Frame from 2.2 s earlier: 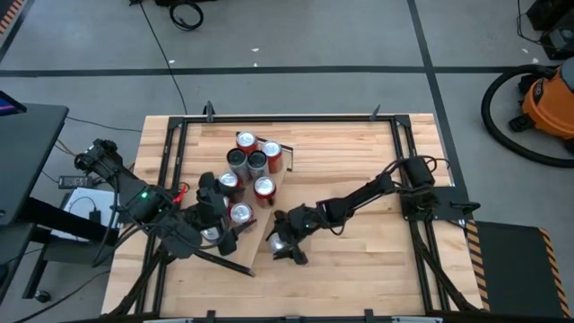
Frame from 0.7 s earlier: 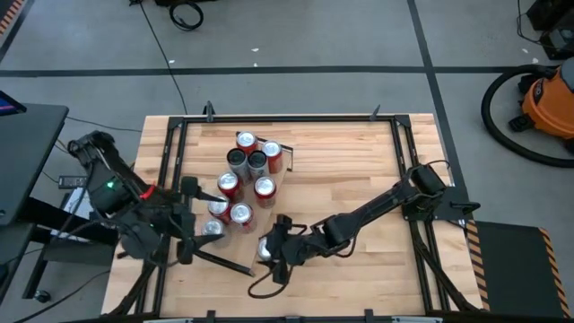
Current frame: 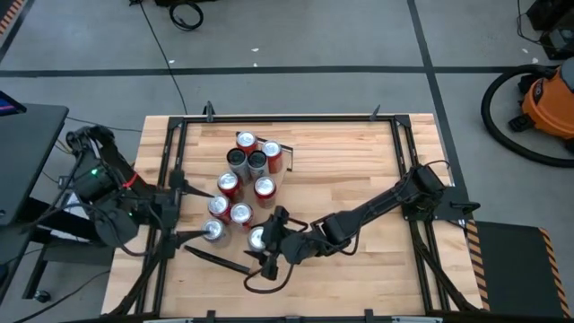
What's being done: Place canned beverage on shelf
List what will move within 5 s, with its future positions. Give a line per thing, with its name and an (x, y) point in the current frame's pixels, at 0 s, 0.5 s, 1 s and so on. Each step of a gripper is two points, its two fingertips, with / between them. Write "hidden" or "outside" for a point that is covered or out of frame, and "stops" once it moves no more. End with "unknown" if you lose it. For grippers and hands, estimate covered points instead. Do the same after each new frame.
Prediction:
silver beverage can: (259, 240) (259, 245) (249, 251) (247, 248) (244, 246) stops
robot's right gripper: (244, 251)/(250, 228) (243, 255)/(251, 231) (233, 258)/(242, 234) (230, 255)/(240, 232) (229, 254)/(237, 230) (225, 253)/(233, 229) (221, 252)/(228, 226) (226, 249)/(234, 220) (273, 231)/(285, 208) (279, 218)/(289, 198) (278, 208)/(284, 195)

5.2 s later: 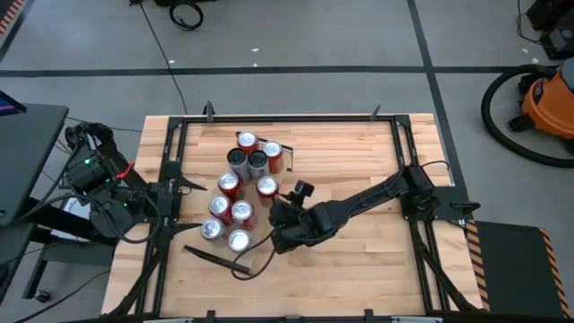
robot's left gripper: (208, 190)/(203, 224) (208, 190)/(203, 224) (206, 186)/(203, 219) (193, 169)/(189, 200) (196, 173)/(190, 203) (199, 186)/(194, 210) (195, 196)/(192, 205) (193, 200)/(193, 200) (189, 208)/(188, 209) (181, 193)/(180, 195) (182, 191)/(181, 193)
robot's right gripper: (277, 204)/(282, 194) (275, 200)/(279, 192) (276, 198)/(280, 191) (286, 197)/(289, 190) (299, 191)/(302, 184) (316, 183)/(321, 177) (317, 180)/(322, 174) (301, 184)/(304, 176) (296, 201)/(296, 192) (315, 192)/(315, 185) (324, 187)/(325, 180)

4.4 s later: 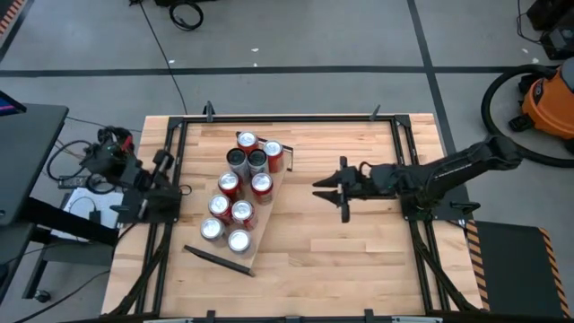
robot's left gripper: (183, 196)/(182, 198) (182, 191)/(181, 193) (183, 193)/(183, 196) (181, 203)/(180, 205) (182, 204)/(181, 206) (183, 202)/(183, 204) (185, 201)/(184, 203) (185, 202)/(184, 204) (186, 203)/(185, 205) (188, 205)/(187, 207) (192, 210)/(191, 212)
robot's right gripper: (311, 194)/(311, 186) (324, 188)/(324, 181) (324, 185)/(324, 178) (321, 186)/(322, 179) (312, 186)/(313, 179) (304, 186)/(304, 180) (314, 184)/(314, 177) (335, 181)/(335, 175) (345, 180)/(345, 174) (352, 174)/(353, 168) (353, 175)/(353, 169)

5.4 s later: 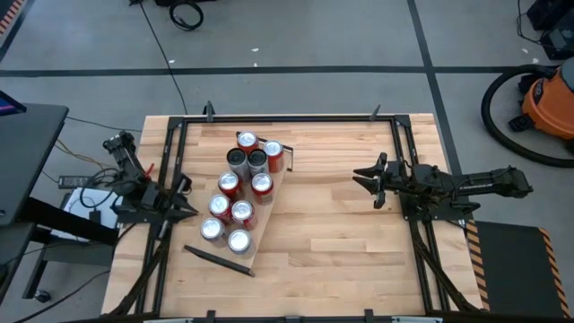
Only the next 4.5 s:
robot's left gripper: (197, 214)/(196, 216) (198, 219)/(197, 221) (200, 224)/(199, 226) (203, 225)/(203, 226) stops

